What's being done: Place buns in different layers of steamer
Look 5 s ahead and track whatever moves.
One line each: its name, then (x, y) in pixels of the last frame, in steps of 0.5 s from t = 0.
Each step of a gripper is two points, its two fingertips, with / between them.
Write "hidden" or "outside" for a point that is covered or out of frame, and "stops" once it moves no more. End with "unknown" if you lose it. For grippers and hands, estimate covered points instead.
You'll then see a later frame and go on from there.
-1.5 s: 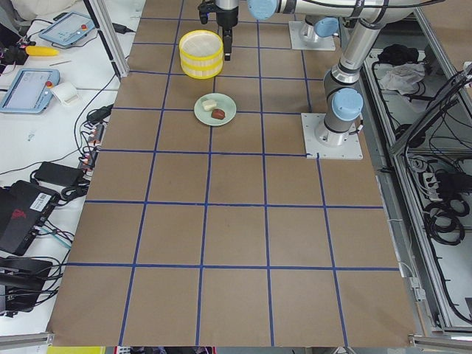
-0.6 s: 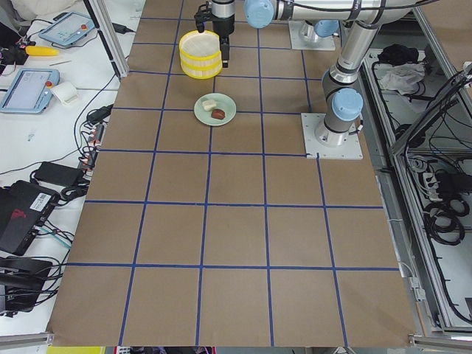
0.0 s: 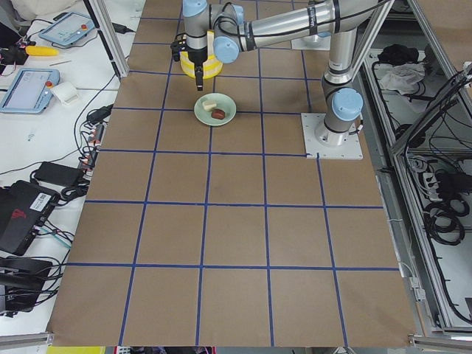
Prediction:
white bun: (209, 105) (209, 105) (209, 105) (209, 105) (209, 105) (207, 101) (201, 89) (195, 78) (193, 69) (190, 59) (189, 56)
yellow steamer layer: (201, 49) (201, 49) (201, 49) (201, 41) (202, 31) (205, 20) (213, 8) (218, 0) stops
robot's left gripper: (200, 91)/(200, 77) (197, 107)/(196, 94) (200, 111)/(198, 98) (205, 110)/(202, 100) (208, 110)/(206, 100) (208, 109)/(207, 103) (203, 102)/(202, 100) (192, 74)/(192, 73) (188, 56)/(188, 55) (195, 53)/(195, 52) (198, 57)/(197, 50)
robot's right gripper: (201, 27)/(204, 17) (203, 37)/(205, 28) (204, 38)/(206, 31) (205, 36)/(205, 35) (204, 30)/(204, 29) outside outside stops

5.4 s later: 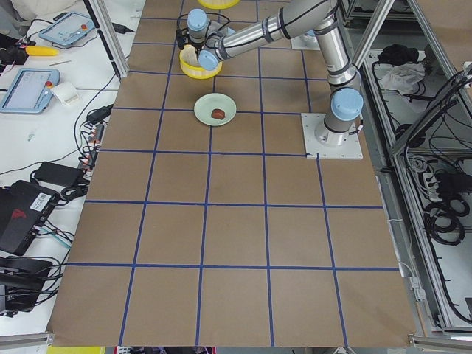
brown bun: (218, 114) (218, 114) (218, 114) (218, 114) (218, 114) (218, 114) (218, 113) (213, 107) (208, 100) (205, 97) (203, 94)
yellow steamer layer: (218, 0) (219, 0) (219, 1) (211, 10) (201, 21) (201, 34) (201, 46) stops
robot's left gripper: (199, 59)/(196, 43) (199, 56)/(196, 39) (196, 63)/(194, 47) (196, 88)/(198, 74) (204, 110)/(210, 96) (214, 117)/(220, 104) (215, 119)/(220, 107) (214, 114)/(215, 111) (206, 105)/(207, 102) (200, 93)/(201, 91) (199, 93)/(199, 91)
robot's right gripper: outside outside outside outside (202, 14)/(203, 13) (204, 29)/(204, 28) (204, 32)/(204, 32) stops

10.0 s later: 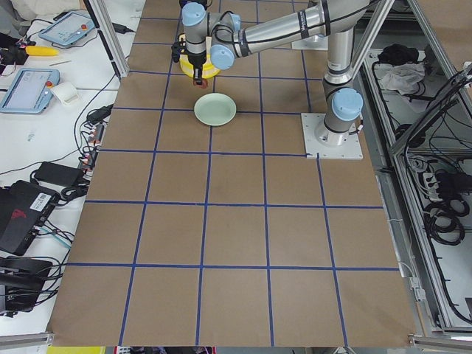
brown bun: (201, 83) (201, 83) (201, 83) (201, 83) (199, 77) (196, 65) (197, 41) (198, 33) (198, 37) (195, 43) (193, 48)
robot's left gripper: (199, 85)/(200, 83) (199, 85)/(200, 83) (199, 85)/(200, 83) (199, 85)/(200, 83) (199, 85)/(200, 83) (196, 74)/(196, 72) (194, 38)/(194, 36) (198, 33)/(198, 31) (197, 41)/(198, 36) (196, 45)/(199, 30) (196, 44)/(199, 28)
robot's right gripper: (203, 34)/(203, 33) (204, 34)/(204, 34) (204, 34)/(204, 34) (204, 35)/(205, 34) (203, 33)/(205, 25) (209, 9)/outside outside stops

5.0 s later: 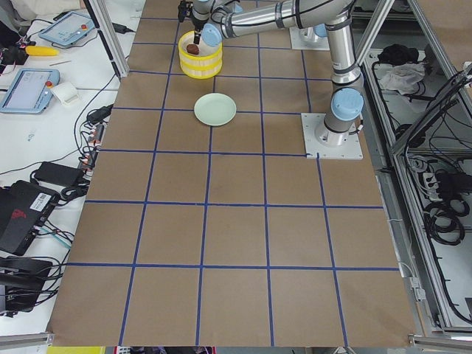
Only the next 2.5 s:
robot's left gripper: (196, 44)/(199, 27) (194, 49)/(197, 34) (200, 58)/(200, 43) (216, 59)/(215, 46) (221, 58)/(220, 45) (223, 59)/(222, 46)

